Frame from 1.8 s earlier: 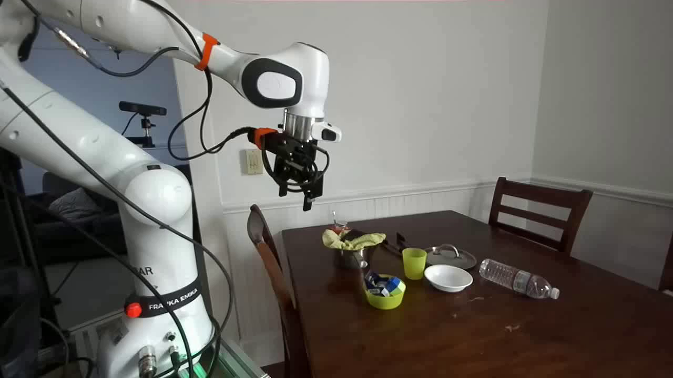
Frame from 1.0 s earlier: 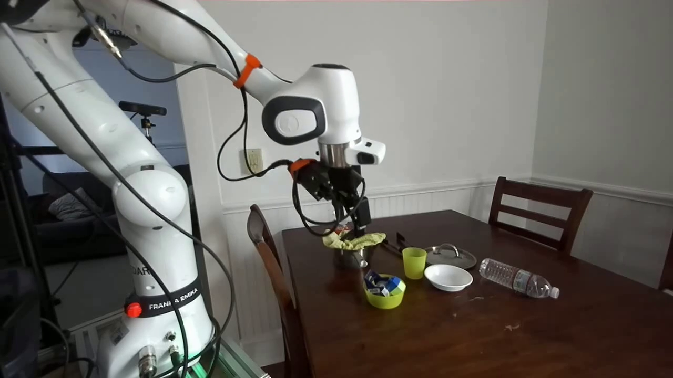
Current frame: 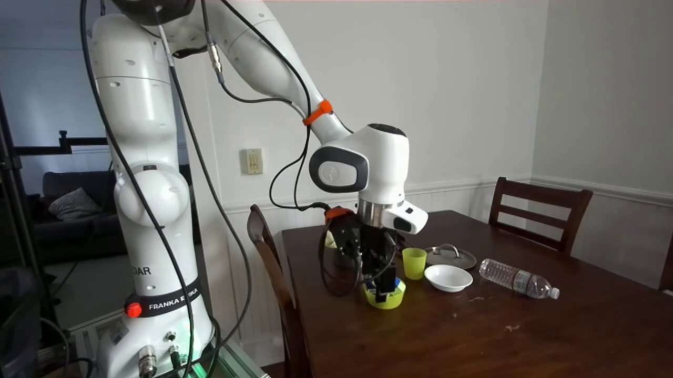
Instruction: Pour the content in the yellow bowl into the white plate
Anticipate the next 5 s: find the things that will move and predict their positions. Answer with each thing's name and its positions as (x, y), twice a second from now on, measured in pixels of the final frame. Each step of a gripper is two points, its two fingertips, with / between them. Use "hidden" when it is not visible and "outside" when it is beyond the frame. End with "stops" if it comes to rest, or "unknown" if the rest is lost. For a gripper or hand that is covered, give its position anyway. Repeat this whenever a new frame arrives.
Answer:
gripper: (380, 301)/(367, 276) (392, 313)/(376, 284) (391, 311)/(375, 282) (401, 316)/(388, 296) (396, 307)/(393, 302) (397, 307)/(390, 295) (394, 299)/(389, 292) (392, 297)/(386, 289) (394, 304)/(388, 295) stops

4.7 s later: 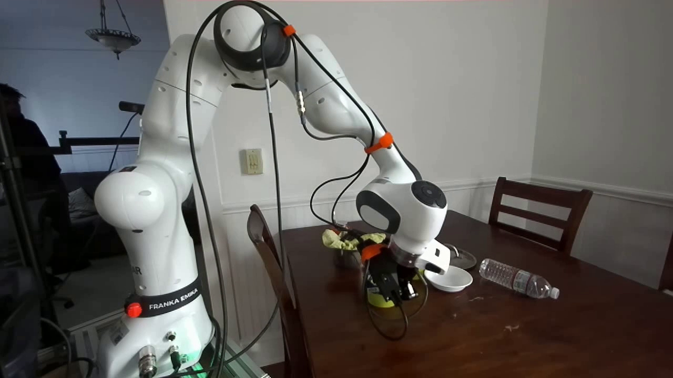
yellow bowl: (384, 292) (387, 293) (390, 293) (401, 290) (427, 278) (451, 266) (471, 255) (469, 257) (466, 255) stops
small assorted packets: (381, 282) (384, 283) (387, 284) (398, 280) (422, 267) (440, 258) (456, 250) (452, 253) (448, 253) (443, 261) (444, 274)
gripper: (393, 300)/(388, 292) (391, 305)/(388, 298) (391, 308)/(391, 307) (416, 312)/(415, 311) (441, 300)/(440, 298) (467, 283)/(466, 283) (489, 259)/(488, 259) (485, 256)/(485, 256) (482, 246)/(482, 247) (474, 248)/(474, 248) (474, 239)/(474, 240)

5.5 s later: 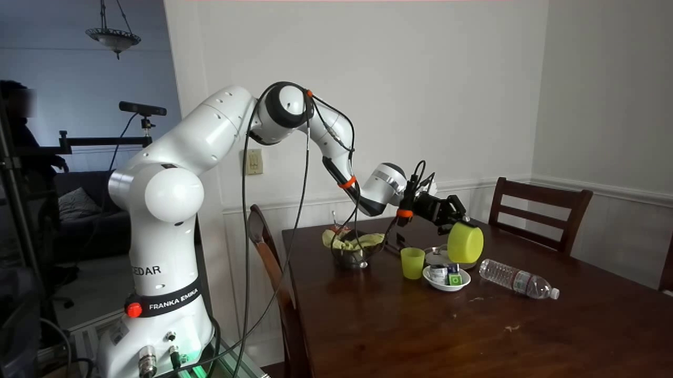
yellow bowl: (465, 244) (471, 245) (477, 247) (464, 268) (463, 273) (480, 285) (490, 291) (490, 308) stops
gripper: (475, 225)/(474, 226) (495, 207)/(495, 208) (502, 226)/(501, 227) (484, 283)/(483, 282) (472, 283)/(471, 283) (482, 305)/(481, 305) (487, 310)/(487, 309) (489, 320)/(490, 310) (526, 282)/(519, 257) (524, 265)/(514, 238) (524, 265)/(514, 238)

